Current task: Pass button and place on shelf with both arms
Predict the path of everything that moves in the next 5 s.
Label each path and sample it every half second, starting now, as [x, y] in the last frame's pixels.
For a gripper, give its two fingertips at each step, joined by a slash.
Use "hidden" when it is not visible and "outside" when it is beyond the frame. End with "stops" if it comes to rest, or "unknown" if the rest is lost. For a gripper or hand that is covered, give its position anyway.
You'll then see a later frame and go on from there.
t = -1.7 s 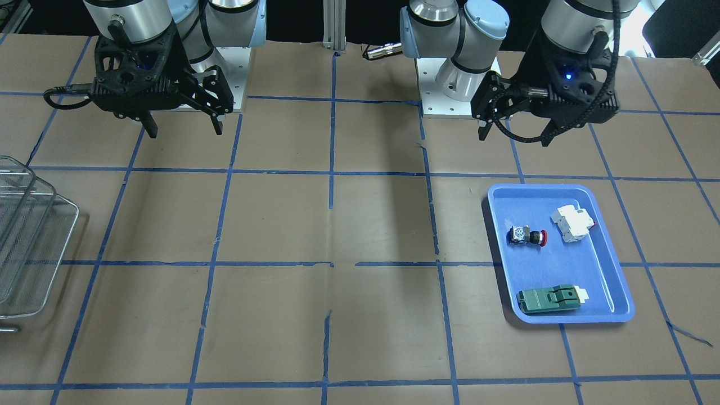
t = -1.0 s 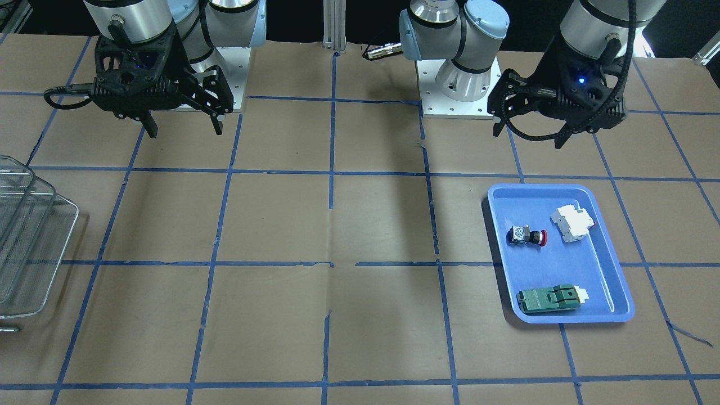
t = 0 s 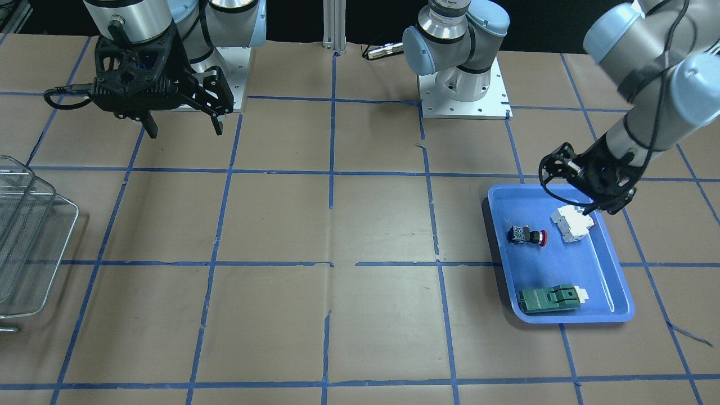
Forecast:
red-capped push button: [526, 236] [526, 236] [526, 236] [526, 236] [526, 236] [527, 236] [530, 236] [534, 235] [495, 220] [429, 186] [357, 147]
robot's left gripper: [575, 221]/[541, 193] [569, 243]/[545, 210] [557, 248]/[539, 214] [542, 251]/[529, 216] [537, 250]/[526, 216] [535, 251]/[525, 219] [533, 245]/[529, 231] [541, 242]/[534, 231] [510, 229]/[501, 217] [412, 200]/[402, 186] [333, 156]/[322, 143]
robot's right gripper: [217, 132]/[156, 135] [217, 132]/[157, 135] [217, 132]/[157, 135] [217, 126]/[156, 130] [216, 116]/[154, 119] [218, 108]/[156, 112] [218, 105]/[156, 109] [213, 108]/[151, 111] [164, 118]/[103, 127] [148, 109]/[106, 130] [147, 98]/[110, 123]

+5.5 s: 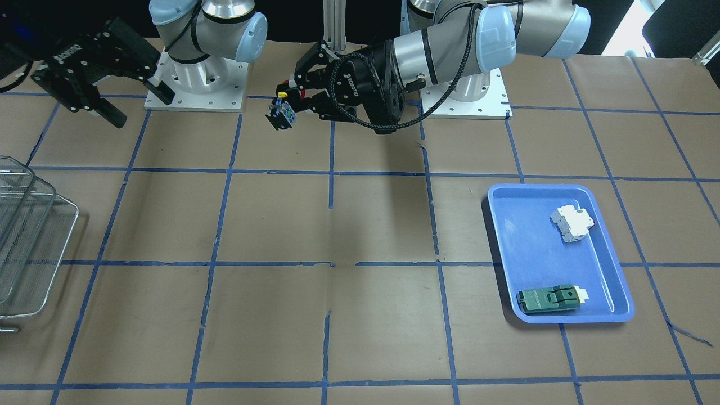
red-capped push button: [285, 108] [291, 105] [298, 103] [300, 102] [301, 102] [302, 102] [302, 102] [303, 102] [303, 103] [303, 103] [297, 104]
robot's left gripper: [286, 107]/[276, 93] [273, 85]/[265, 68] [293, 96]/[288, 79] [296, 96]/[291, 79] [296, 97]/[291, 80] [296, 96]/[291, 79] [296, 97]/[292, 79] [297, 98]/[292, 81] [298, 98]/[293, 81] [299, 99]/[294, 81] [311, 113]/[300, 67]
robot's right gripper: [169, 102]/[124, 124] [238, 112]/[191, 126] [264, 111]/[219, 118] [267, 120]/[222, 124] [274, 127]/[228, 130] [313, 127]/[262, 128] [317, 131]/[269, 133] [326, 125]/[295, 127] [326, 124]/[297, 126] [320, 126]/[302, 127] [320, 125]/[302, 127]

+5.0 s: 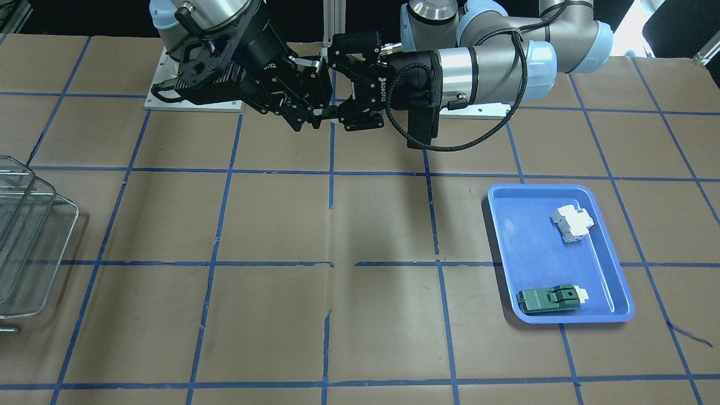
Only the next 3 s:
red-capped push button: [304, 104] [231, 112] [164, 119] hidden hidden hidden hidden
robot's left gripper: [309, 112]/[298, 68] [344, 133]/[336, 87] [401, 188]/[382, 161] [458, 206]/[423, 196] [523, 171]/[472, 168] [537, 153]/[481, 150] [540, 151]/[484, 148]
robot's right gripper: [320, 125]/[302, 127] [293, 135]/[274, 136] [167, 137]/[148, 133] [61, 169]/[43, 163] outside outside outside

